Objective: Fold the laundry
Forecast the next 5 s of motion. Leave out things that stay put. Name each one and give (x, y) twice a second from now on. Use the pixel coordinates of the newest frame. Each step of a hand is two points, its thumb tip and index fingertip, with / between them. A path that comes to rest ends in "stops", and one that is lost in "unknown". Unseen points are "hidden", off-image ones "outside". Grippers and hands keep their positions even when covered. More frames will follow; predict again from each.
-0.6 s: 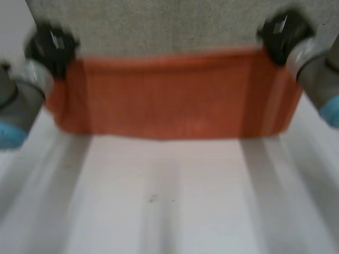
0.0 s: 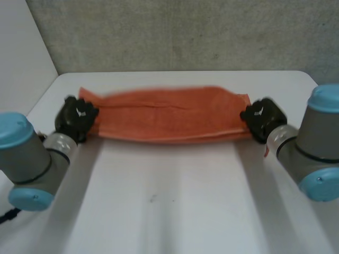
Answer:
orange towel: (167, 115) (167, 123) (167, 130) (168, 134) (173, 143) (176, 112) (174, 72) (180, 140) (191, 152) (190, 143) (190, 143)
left hand: (91, 126)/(97, 113) (83, 138)/(91, 123) (76, 149)/(84, 133) (68, 149)/(75, 133) (63, 153)/(71, 139) (55, 120)/(65, 103) (54, 78)/(63, 59) (74, 159)/(85, 144) (82, 149)/(94, 135) (99, 121)/(112, 103) (89, 125)/(106, 93)
right hand: (253, 132)/(243, 116) (254, 141)/(243, 125) (255, 151)/(243, 133) (260, 157)/(247, 138) (271, 167)/(255, 149) (287, 126)/(272, 107) (292, 80)/(280, 58) (282, 156)/(266, 138) (289, 151)/(275, 135) (273, 122)/(263, 99) (286, 137)/(273, 98)

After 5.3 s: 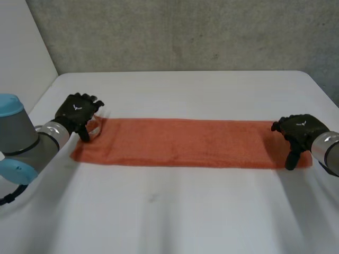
orange towel: (190, 143) (190, 143) (190, 143) (190, 143) (194, 143) (215, 145) (212, 146) (192, 147) (173, 148) (157, 149) (153, 151)
left hand: (86, 140)/(102, 104) (69, 132)/(79, 96) (78, 138)/(91, 100) (88, 143)/(102, 104) (95, 148)/(111, 107) (94, 149)/(110, 107) (94, 149)/(110, 107) (94, 149)/(110, 106) (94, 148)/(111, 105) (97, 146)/(114, 102) (102, 136)/(117, 90)
right hand: (289, 168)/(273, 128) (288, 173)/(272, 133) (293, 167)/(282, 138) (299, 162)/(291, 144) (303, 158)/(299, 149) outside outside outside (221, 165)/(206, 136) (182, 127)/(166, 102) (162, 150)/(137, 110)

